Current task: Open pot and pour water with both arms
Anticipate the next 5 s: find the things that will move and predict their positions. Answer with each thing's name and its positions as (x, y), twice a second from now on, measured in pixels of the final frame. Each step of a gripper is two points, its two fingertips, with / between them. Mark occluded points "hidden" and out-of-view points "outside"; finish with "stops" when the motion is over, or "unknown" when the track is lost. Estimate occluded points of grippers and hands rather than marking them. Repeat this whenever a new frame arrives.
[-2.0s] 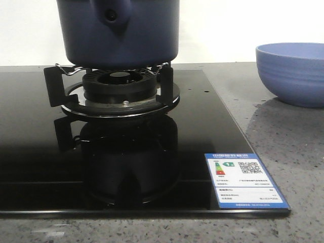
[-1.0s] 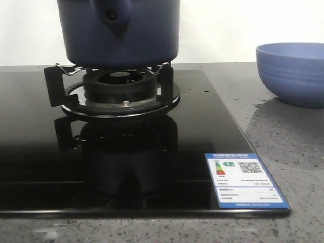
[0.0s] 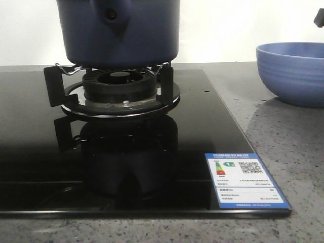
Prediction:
light blue bowl: (294, 74) (292, 55) hidden hidden hidden hidden hidden hidden hidden hidden hidden
right gripper: (317, 24)/(323, 27) (317, 5)/(323, 8) outside outside outside outside outside outside outside outside outside

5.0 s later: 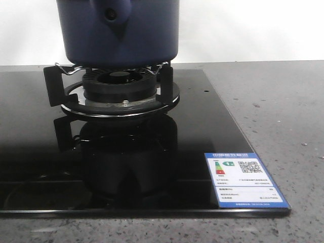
light blue bowl: hidden hidden (304, 53) (304, 57) (304, 64) (305, 71) stops

